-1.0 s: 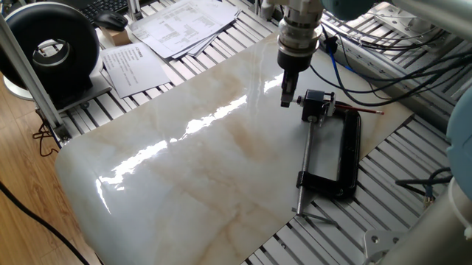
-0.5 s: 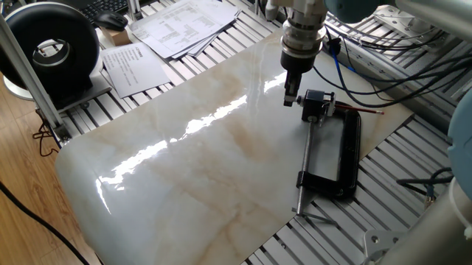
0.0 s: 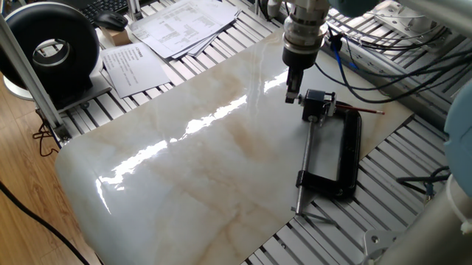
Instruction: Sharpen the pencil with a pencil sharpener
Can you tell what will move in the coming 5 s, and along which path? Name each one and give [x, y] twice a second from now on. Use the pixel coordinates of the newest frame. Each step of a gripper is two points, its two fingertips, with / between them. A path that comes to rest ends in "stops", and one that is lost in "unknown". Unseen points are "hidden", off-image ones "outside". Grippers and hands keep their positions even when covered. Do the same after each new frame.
gripper: [291, 100]/[291, 100] [294, 90]/[294, 90] [295, 93]/[295, 85] [290, 97]/[290, 83] [289, 85]/[289, 85] [293, 81]/[293, 81] [296, 84]/[296, 84] [290, 93]/[290, 92] [285, 95]/[285, 95] [293, 87]/[293, 87] [300, 88]/[300, 88]

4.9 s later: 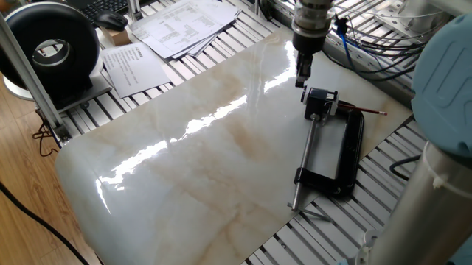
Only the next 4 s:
gripper: [299, 87]/[299, 86] [300, 92]/[300, 92] [290, 97]/[290, 97] [290, 92]/[290, 92] [293, 88]/[293, 88] [294, 96]/[294, 95] [290, 101]/[290, 101] [287, 91]/[287, 91] [277, 85]/[277, 85]

